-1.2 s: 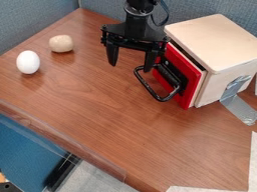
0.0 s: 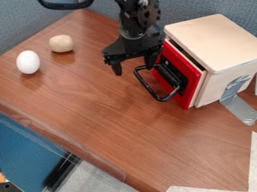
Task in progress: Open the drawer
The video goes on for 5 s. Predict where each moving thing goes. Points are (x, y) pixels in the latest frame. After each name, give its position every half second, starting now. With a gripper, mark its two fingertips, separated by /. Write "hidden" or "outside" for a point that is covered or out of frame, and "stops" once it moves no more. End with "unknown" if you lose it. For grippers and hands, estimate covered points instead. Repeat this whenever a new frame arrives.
red-fronted wooden drawer: (202, 65) (202, 65) (202, 65) (196, 67) (189, 70) (186, 71) (182, 72) (177, 73) (168, 75) (162, 76) (150, 78)
yellow corn cob: hidden hidden hidden (196, 60) (190, 62) (187, 63) (184, 63) (179, 65) (170, 66) (165, 67) (154, 68)
black robot gripper: (119, 75)/(149, 69) (121, 87)/(149, 81) (127, 95)/(151, 87) (133, 92)/(144, 88) (127, 95)/(135, 92) (124, 95)/(131, 92) (121, 95)/(128, 92) (115, 96)/(122, 92) (105, 96)/(112, 93) (99, 95)/(107, 92) (86, 90)/(100, 84)

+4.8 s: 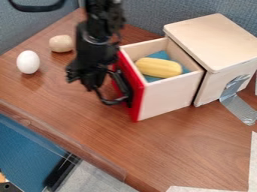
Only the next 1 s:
red-fronted wooden drawer: (154, 77) (144, 79) (142, 79)
yellow corn cob: (159, 67) (148, 68) (145, 69)
black robot gripper: (90, 91)/(98, 88) (80, 89)/(104, 78) (72, 77)/(106, 67)

